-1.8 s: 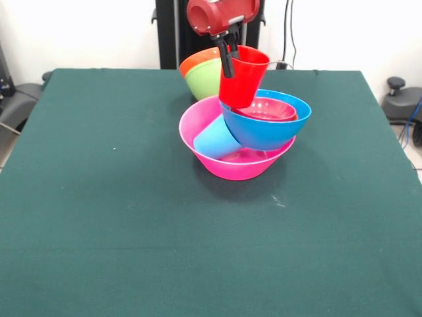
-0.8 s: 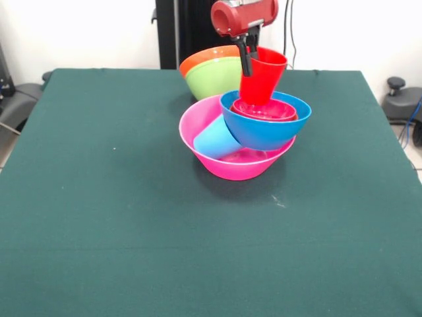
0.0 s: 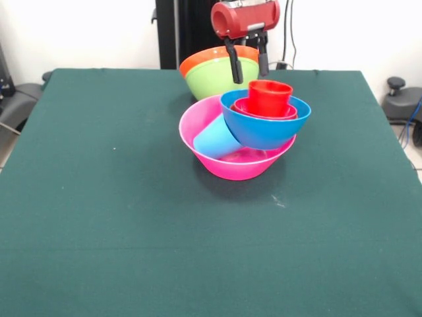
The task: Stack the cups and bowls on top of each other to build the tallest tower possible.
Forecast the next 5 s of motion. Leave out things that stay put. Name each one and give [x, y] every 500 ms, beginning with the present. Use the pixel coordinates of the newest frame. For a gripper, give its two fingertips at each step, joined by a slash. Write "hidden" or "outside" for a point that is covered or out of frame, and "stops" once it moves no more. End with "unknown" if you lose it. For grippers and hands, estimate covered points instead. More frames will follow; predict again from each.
orange bowl: [221, 67] [221, 67] [221, 67] [221, 67] [221, 67] [221, 67] [221, 67] [221, 67] [222, 68] [225, 69] [232, 71]
gripper: [263, 74]/[245, 80] [265, 67]/[248, 73] [237, 37]/[220, 43] [193, 24]/[177, 29] [184, 30]/[170, 34] [195, 35]/[181, 39] [211, 40]/[199, 45] [224, 41]/[213, 46] [225, 43]/[215, 48] [230, 57]/[219, 61] [232, 64]/[223, 67]

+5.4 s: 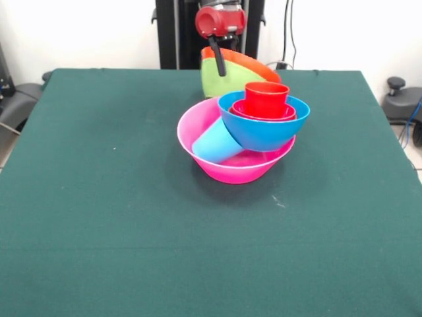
green bowl: [234, 81] [235, 86] [236, 79] [234, 54] [232, 26] [249, 10] [283, 8] [290, 17] [293, 28] [299, 39] [295, 51]
orange bowl: [239, 73] [243, 78] [245, 71] [243, 43] [241, 14] [258, 1] [290, 0] [296, 4] [298, 14] [303, 24] [299, 35]
gripper: [239, 71]/[228, 73] [240, 77]/[240, 77] [240, 70]/[240, 70] [245, 37]/[245, 37] [240, 1]/[240, 1] outside outside outside [280, 13]/[280, 13] [288, 18]/[288, 18] [286, 32]/[286, 32]

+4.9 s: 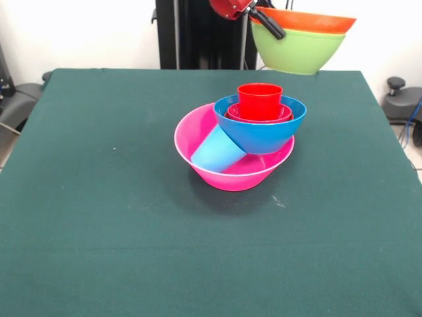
green bowl: [297, 49] [288, 57] [279, 62] [279, 62] [267, 62] [247, 56] [244, 41] [249, 32] [254, 34] [262, 39] [266, 44]
orange bowl: [301, 34] [292, 42] [284, 46] [283, 47] [272, 46] [252, 42] [249, 27] [255, 17] [259, 18] [266, 23] [270, 28]
gripper: [287, 30]/[287, 30] [279, 41]/[279, 41] [267, 50]/[267, 50] [265, 58]/[265, 58] [257, 59]/[257, 59] [239, 43]/[239, 43] [243, 21]/[243, 21] [245, 9]/[245, 9] [252, 12]/[252, 12] [259, 16]/[259, 16] [264, 18]/[264, 18]

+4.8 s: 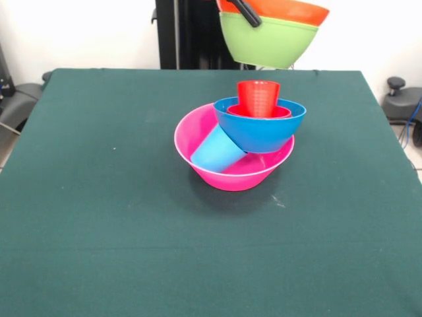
green bowl: [267, 41] [263, 52] [262, 59] [265, 59] [265, 59] [267, 59] [271, 51] [275, 45] [278, 49] [271, 58] [265, 62]
orange bowl: [271, 25] [266, 36] [266, 43] [269, 43] [269, 43] [270, 42] [274, 32] [278, 26] [280, 31] [273, 41] [268, 46]
gripper: [262, 17]/[262, 17] [262, 22]/[262, 22] [252, 44]/[252, 44] [251, 47]/[251, 47] [251, 47]/[251, 47] [253, 43]/[253, 43] [256, 25]/[256, 25] [258, 16]/[258, 16] [267, 23]/[267, 23] [266, 35]/[266, 35] [258, 44]/[258, 44]

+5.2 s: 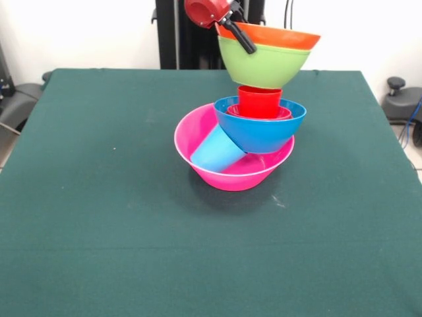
red cup: [259, 108] [259, 108] [259, 108] [260, 109] [258, 109] [257, 109] [257, 109] [255, 108] [251, 108] stops
green bowl: [263, 63] [262, 63] [261, 64] [260, 67] [258, 66] [255, 67] [255, 66] [248, 66] [233, 69] [226, 72] [222, 73]
orange bowl: [266, 48] [266, 48] [264, 49] [264, 51] [263, 48] [260, 49] [260, 49] [254, 50] [238, 54] [232, 58] [228, 59]
gripper: [257, 44]/[257, 44] [256, 45]/[256, 45] [256, 45]/[256, 45] [249, 52]/[249, 52] [239, 58]/[239, 58] [238, 57]/[238, 57] [237, 56]/[237, 56] [237, 58]/[237, 58] [231, 60]/[231, 60] [220, 63]/[220, 63] [217, 64]/[217, 64]

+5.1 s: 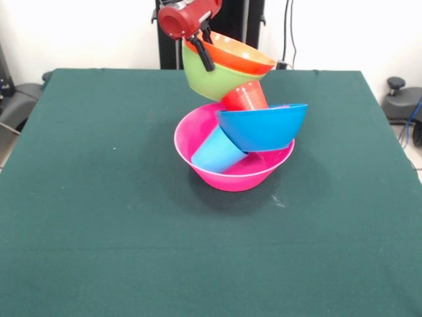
green bowl: [222, 73] [219, 71] [204, 62] [185, 47] [181, 42] [187, 52] [193, 64] [196, 73] [197, 80] [199, 83] [200, 84]
orange bowl: [228, 59] [225, 57] [210, 48] [192, 33] [189, 28] [195, 36] [201, 47] [204, 57] [206, 63] [208, 67] [210, 68]
gripper: [216, 63]/[216, 63] [214, 59]/[214, 59] [189, 42]/[189, 42] [176, 25]/[176, 25] [177, 26]/[177, 26] [185, 35]/[185, 35] [189, 45]/[189, 45] [188, 52]/[188, 52] [189, 56]/[189, 56] [191, 57]/[191, 57] [192, 57]/[187, 58]

